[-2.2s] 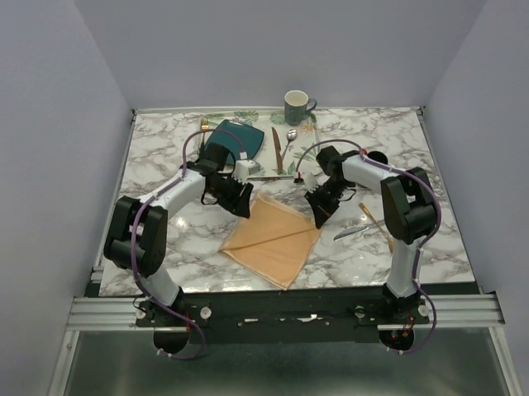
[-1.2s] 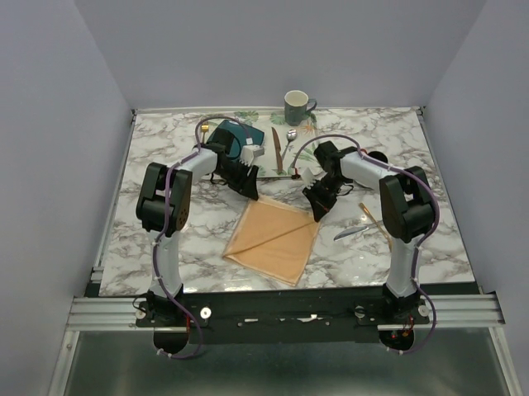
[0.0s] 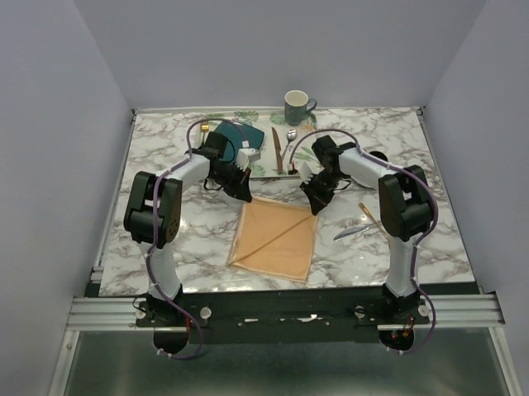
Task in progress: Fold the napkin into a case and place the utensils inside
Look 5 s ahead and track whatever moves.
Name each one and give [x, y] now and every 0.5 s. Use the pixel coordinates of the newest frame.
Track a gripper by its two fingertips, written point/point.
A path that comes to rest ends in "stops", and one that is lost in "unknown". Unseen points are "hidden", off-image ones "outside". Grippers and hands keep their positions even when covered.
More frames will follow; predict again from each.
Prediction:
peach cloth napkin: [275, 238] [276, 177] [275, 131] [275, 160] [275, 190] [274, 214] [274, 226] [274, 226] [272, 227] [270, 228] [268, 229]
robot's left gripper: [251, 200]/[251, 200] [249, 145]/[249, 145] [243, 115]/[243, 115] [244, 168]/[244, 168] [244, 216]/[244, 216] [244, 245]/[244, 245] [237, 224]/[238, 237] [245, 194]/[247, 197] [235, 217]/[235, 218] [229, 215]/[233, 221] [227, 219]/[229, 224]
robot's right gripper: [314, 213]/[314, 213] [317, 159]/[317, 159] [316, 122]/[316, 122] [316, 176]/[316, 176] [313, 220]/[313, 220] [313, 244]/[313, 244] [317, 253]/[316, 232] [306, 243]/[308, 236] [312, 245]/[314, 239] [311, 212]/[317, 201] [311, 233]/[319, 231]

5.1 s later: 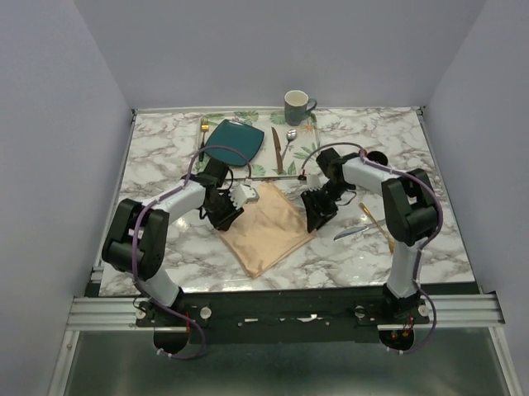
robot's left gripper: [226, 225]/[228, 230] [238, 227]/[242, 237] [282, 244]/[286, 253] [284, 253]/[290, 263] [282, 253]/[289, 263] [283, 253]/[289, 263] [283, 254]/[289, 262] [284, 259]/[288, 266] [282, 264]/[283, 265] [279, 263]/[284, 272] [256, 212]/[265, 221]
robot's right gripper: [309, 231]/[315, 229] [312, 219]/[320, 217] [317, 228]/[323, 229] [314, 227]/[318, 227] [317, 230]/[321, 231] [317, 226]/[320, 227] [316, 225]/[318, 226] [316, 224]/[318, 225] [316, 224]/[318, 225] [314, 223]/[318, 224] [314, 214]/[325, 217]

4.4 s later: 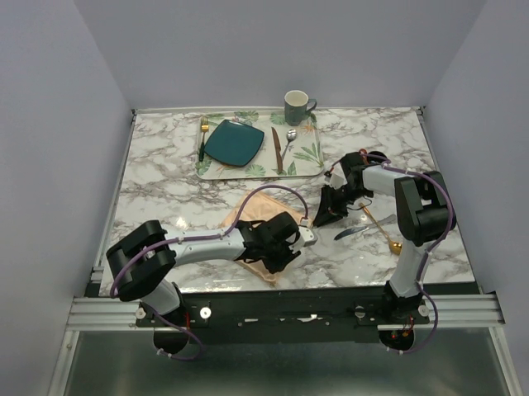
robot's left gripper: [280, 265]/[283, 270] [261, 214]/[271, 223] [233, 232]/[236, 237] [237, 256]/[238, 261] [236, 235]/[238, 242] [239, 249]/[240, 254] [240, 248]/[242, 253] [248, 237]/[253, 248] [290, 232]/[300, 241] [295, 229]/[303, 235] [297, 237]/[303, 241]
robot's right gripper: [315, 224]/[318, 225] [315, 215]/[326, 218] [313, 222]/[316, 223] [311, 212]/[311, 212] [311, 211]/[320, 212] [308, 212]/[317, 215] [307, 212]/[309, 214] [307, 213]/[310, 215] [309, 219]/[311, 220] stops

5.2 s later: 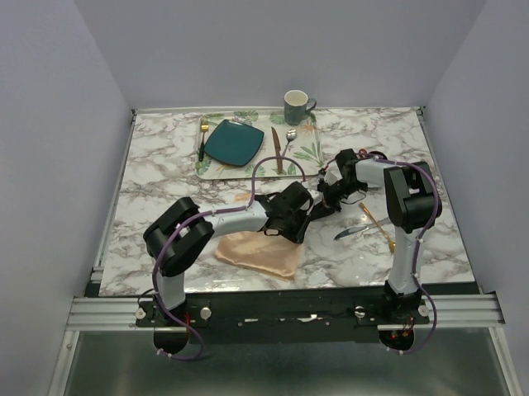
robot's left gripper: [298, 239]/[302, 241] [300, 243]/[300, 243] [299, 245]/[299, 245] [293, 233]/[301, 238] [265, 215]/[273, 218] [254, 217]/[261, 220] [253, 224]/[259, 226] [254, 231]/[256, 231] [257, 231]/[258, 231] [257, 230]/[258, 230] [241, 223]/[246, 222]
robot's right gripper: [309, 220]/[309, 220] [309, 220]/[309, 220] [309, 220]/[309, 220] [310, 217]/[313, 218] [307, 206]/[315, 209] [307, 210]/[311, 212] [308, 211]/[308, 211] [302, 208]/[302, 208] [294, 225]/[294, 225] [288, 242]/[288, 242] [290, 248]/[290, 248]

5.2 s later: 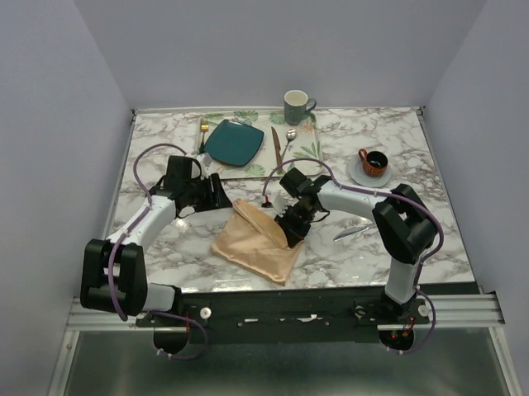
peach cloth napkin: [259, 243] [260, 241] [261, 241] [261, 241] [261, 242] [261, 242] [261, 242] [260, 238] [260, 234] stops
robot's left gripper: [220, 207]/[233, 205] [223, 204]/[236, 199] [230, 201]/[239, 197] [236, 202]/[236, 202] [232, 213]/[232, 213] [232, 226]/[232, 226] [232, 220]/[232, 220] [232, 216]/[232, 216] [218, 192]/[227, 190] [255, 201]/[257, 200] [257, 210]/[259, 209]
robot's right gripper: [291, 245]/[291, 245] [293, 243]/[293, 243] [293, 242]/[293, 242] [294, 240]/[294, 240] [297, 241]/[297, 241] [301, 246]/[301, 246] [300, 242]/[300, 242] [299, 239]/[299, 239] [298, 231]/[298, 231] [297, 222]/[297, 222] [297, 220]/[297, 220]

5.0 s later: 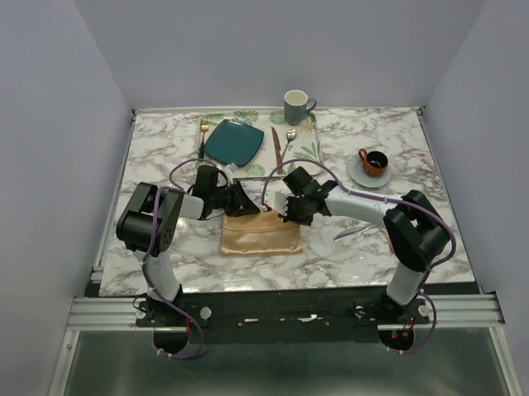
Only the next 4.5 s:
robot's left gripper: [257, 210]/[259, 209] [258, 210]/[260, 209] [258, 210]/[260, 210] [256, 208]/[265, 205] [259, 213]/[270, 206] [251, 214]/[260, 206] [251, 214]/[259, 206] [251, 214]/[260, 206] [248, 213]/[258, 206] [242, 215]/[253, 210]
robot's right gripper: [297, 221]/[297, 221] [296, 225]/[298, 215] [286, 212]/[290, 211] [290, 227]/[292, 228] [290, 227]/[292, 228] [291, 227]/[293, 228] [282, 206]/[287, 209] [280, 216]/[285, 220] [283, 217]/[289, 220] [286, 219]/[290, 220]

